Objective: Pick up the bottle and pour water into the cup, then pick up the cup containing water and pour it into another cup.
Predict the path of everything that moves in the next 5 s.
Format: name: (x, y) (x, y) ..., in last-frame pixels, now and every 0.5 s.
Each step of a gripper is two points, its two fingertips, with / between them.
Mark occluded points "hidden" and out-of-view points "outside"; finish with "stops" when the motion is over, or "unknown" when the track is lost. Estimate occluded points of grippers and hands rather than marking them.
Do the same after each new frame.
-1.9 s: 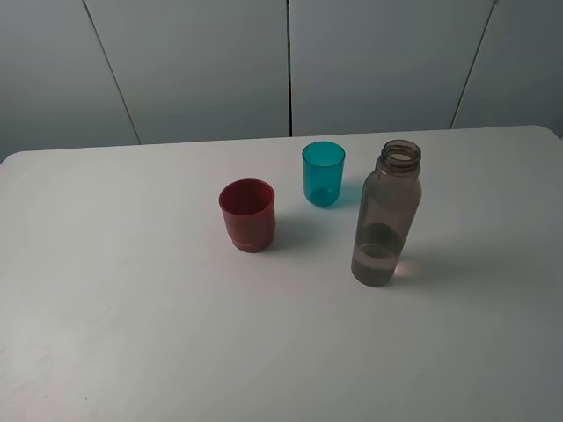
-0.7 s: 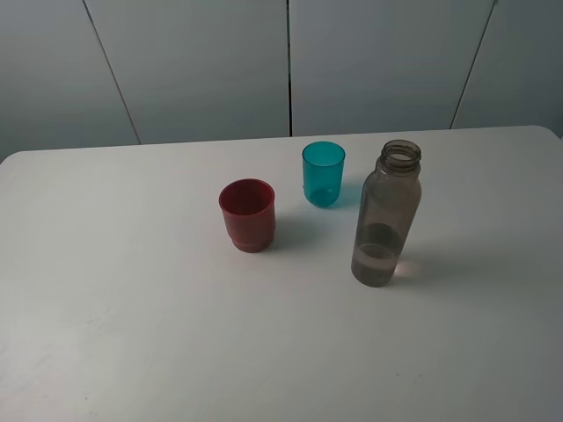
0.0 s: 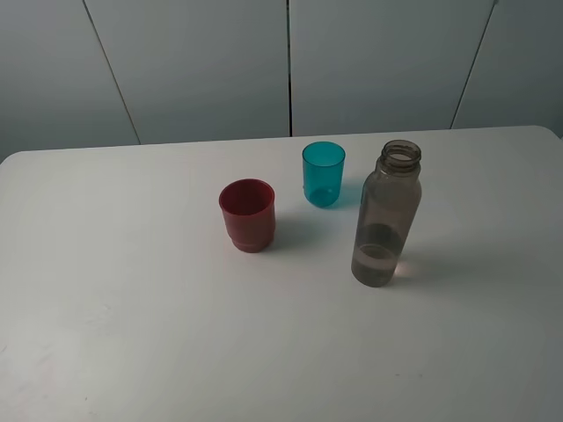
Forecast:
black robot gripper: outside (482, 91)/(546, 57) (413, 149)/(493, 129) (399, 233)/(467, 202) (404, 242)/(473, 208) (404, 242)/(475, 203) (388, 241)/(462, 205) (376, 234)/(449, 206) (361, 247)/(428, 217) (348, 227)/(415, 202) (341, 211)/(403, 190)

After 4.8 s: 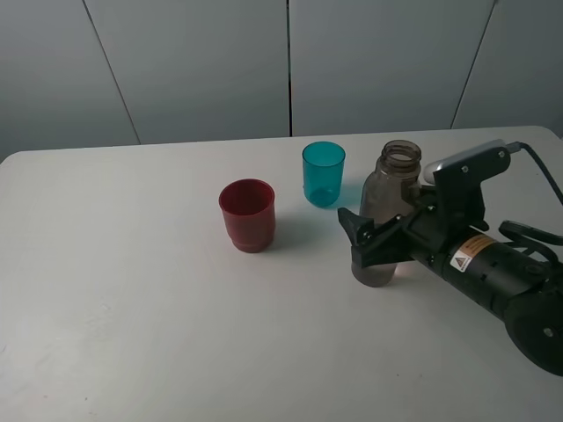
smoky translucent bottle: (386, 215) (386, 214) (387, 212) (390, 193) (391, 138) (393, 126) (389, 127) (391, 118) (394, 107) (397, 97) (398, 90)
black robot gripper: (340, 214)/(406, 192) (345, 206)/(399, 188) (350, 198)/(395, 183) (352, 182)/(397, 166) (353, 137)/(390, 118) (358, 136)/(385, 105) (359, 144)/(374, 102) (366, 143)/(372, 94) (373, 140)/(373, 86) (379, 136)/(372, 78) (380, 132)/(369, 73)

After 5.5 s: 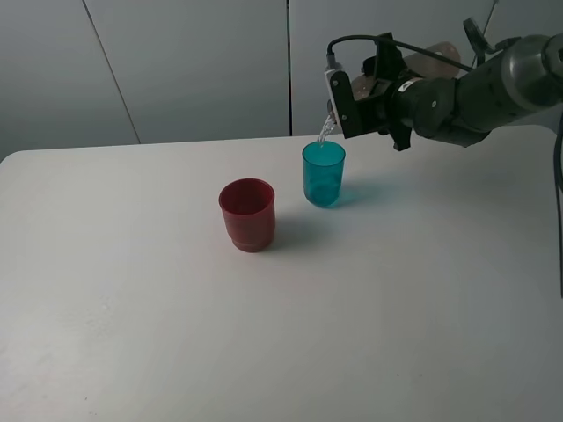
smoky translucent bottle: (398, 84) (402, 72) (400, 74) (396, 76) (390, 74) (385, 72) (381, 70) (381, 84) (380, 97) (394, 104) (408, 111)
black robot gripper: (380, 128)/(367, 68) (383, 121)/(367, 59) (384, 123)/(365, 63) (383, 124)/(361, 66) (381, 123)/(354, 66) (378, 120)/(348, 65) (376, 119)/(344, 66) (366, 125)/(351, 70) (355, 130)/(358, 74) (364, 116)/(390, 82) (377, 102)/(423, 93)

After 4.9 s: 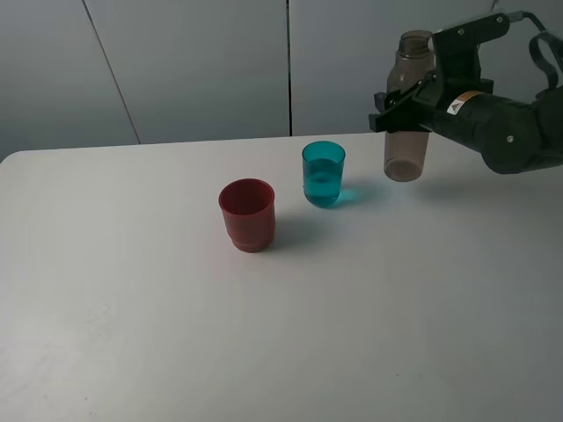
smoky translucent bottle: (409, 108) (406, 127) (405, 133) (405, 139) (405, 143) stops
black robot gripper: (377, 99)/(423, 91) (377, 114)/(422, 105) (378, 96)/(428, 88) (380, 78)/(434, 70) (382, 56)/(439, 46) (378, 49)/(437, 33) (358, 158)/(418, 128) (332, 206)/(381, 169) (322, 209)/(366, 172) (314, 202)/(358, 166) (306, 194)/(354, 162)

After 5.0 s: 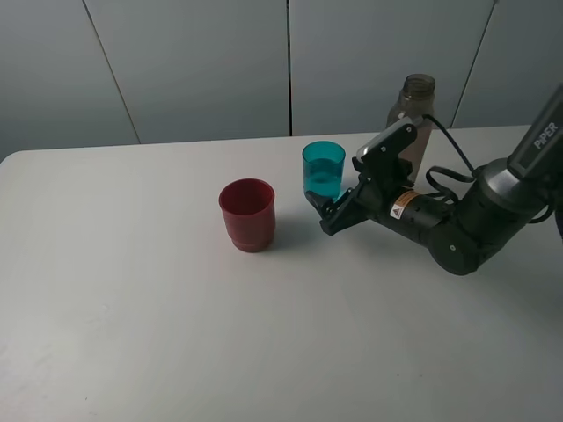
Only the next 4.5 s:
teal translucent cup: (323, 174) (323, 174) (323, 174) (323, 174) (322, 173) (322, 173) (320, 173) (318, 174) (317, 171) (316, 162)
black robot gripper: (306, 194)/(354, 162) (304, 189)/(352, 160) (301, 184)/(350, 159) (292, 185)/(338, 157) (289, 182)/(335, 154) (288, 182)/(334, 154) (292, 178)/(332, 157) (292, 176)/(330, 159) (291, 176)/(331, 157) (288, 171)/(332, 148)

